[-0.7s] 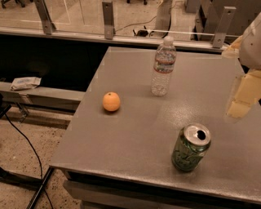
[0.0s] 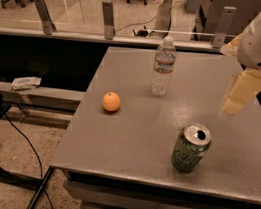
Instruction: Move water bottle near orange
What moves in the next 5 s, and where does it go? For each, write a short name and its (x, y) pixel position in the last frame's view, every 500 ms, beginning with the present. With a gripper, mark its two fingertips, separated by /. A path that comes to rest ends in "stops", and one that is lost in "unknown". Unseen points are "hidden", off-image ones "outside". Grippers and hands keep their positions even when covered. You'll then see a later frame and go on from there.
clear plastic water bottle: (164, 67) (164, 67) (164, 67) (164, 67) (164, 67) (161, 68) (159, 69) (143, 73) (128, 76) (127, 77) (125, 80)
orange: (111, 102) (111, 102) (111, 102) (111, 102) (111, 102) (111, 102) (111, 102) (111, 102) (111, 102) (109, 102) (104, 104)
robot gripper: (223, 116)/(221, 51) (196, 106)/(205, 49) (174, 97)/(190, 46) (158, 86)/(177, 43) (153, 68)/(167, 39) (151, 66)/(162, 46) (150, 63)/(156, 53) (134, 66)/(141, 56) (119, 69)/(125, 58) (117, 71)/(124, 57) (114, 76)/(124, 57)

